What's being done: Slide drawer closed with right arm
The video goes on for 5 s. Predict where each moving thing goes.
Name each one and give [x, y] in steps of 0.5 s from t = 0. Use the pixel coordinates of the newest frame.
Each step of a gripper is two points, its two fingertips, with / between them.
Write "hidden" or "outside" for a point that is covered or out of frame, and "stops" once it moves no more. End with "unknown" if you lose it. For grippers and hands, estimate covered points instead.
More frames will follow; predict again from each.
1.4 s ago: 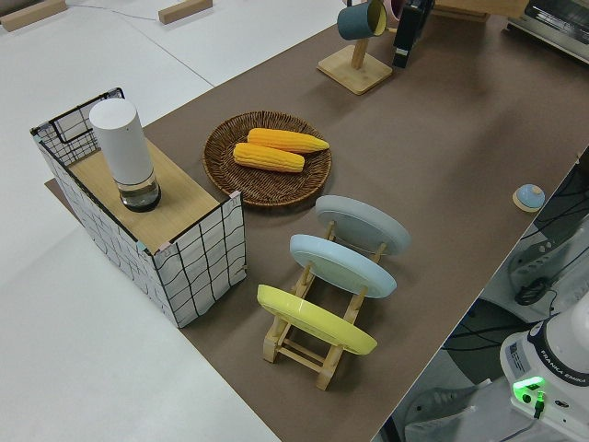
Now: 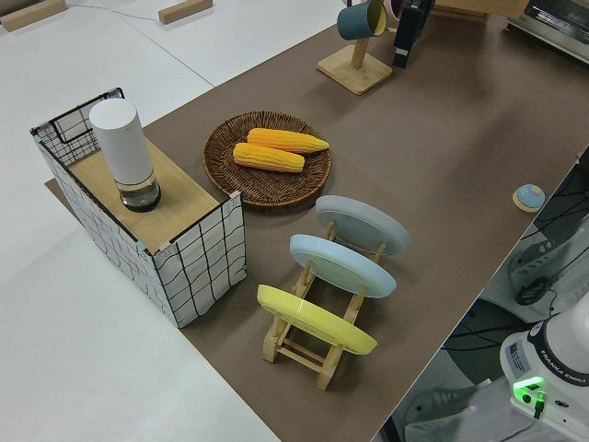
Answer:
right gripper: outside outside outside outside outside outside outside outside [495, 4]/[499, 4] [486, 5]/[491, 4] [479, 6]/[483, 5]

